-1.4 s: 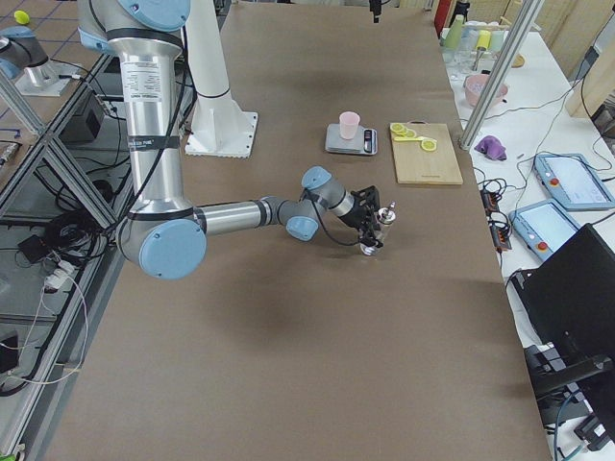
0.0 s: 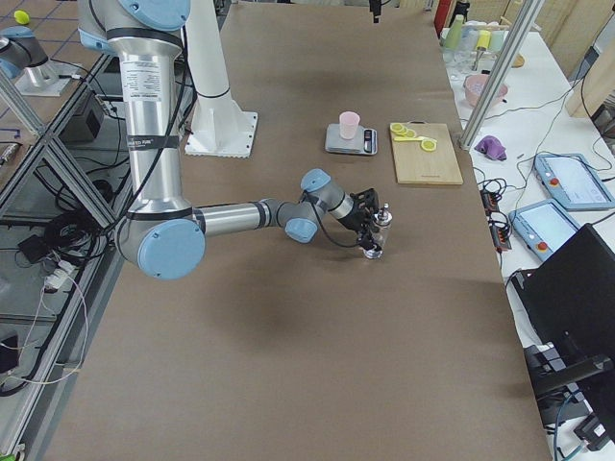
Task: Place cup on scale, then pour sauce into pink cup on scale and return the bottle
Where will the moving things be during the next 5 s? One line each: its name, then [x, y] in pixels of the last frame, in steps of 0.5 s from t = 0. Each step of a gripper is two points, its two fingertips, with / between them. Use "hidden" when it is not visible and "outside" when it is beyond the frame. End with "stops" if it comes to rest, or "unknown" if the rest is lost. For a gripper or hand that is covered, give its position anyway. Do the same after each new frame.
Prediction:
robot's left gripper: [371, 17]/[375, 28] [371, 17]/[375, 28] [371, 17]/[375, 27] [371, 17]/[374, 27] [370, 15]/[373, 26] [369, 13]/[372, 23] [372, 7]/[375, 17] outside outside outside outside
robot's right gripper: [378, 234]/[379, 251] [374, 231]/[376, 251] [366, 232]/[367, 253] [353, 230]/[355, 252] [338, 220]/[338, 245] [340, 198]/[335, 226] [335, 210]/[334, 238] [333, 226]/[335, 255] [322, 258]/[322, 291] [312, 283]/[310, 319] [307, 294]/[303, 330]

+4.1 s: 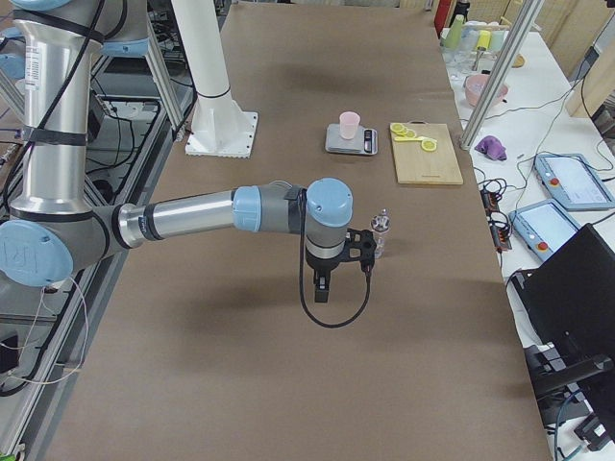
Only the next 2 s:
robot's right gripper: [321, 262]/[321, 295] [310, 285]/[308, 321] [307, 295]/[304, 331] [322, 290]/[320, 326] [331, 291]/[331, 327]

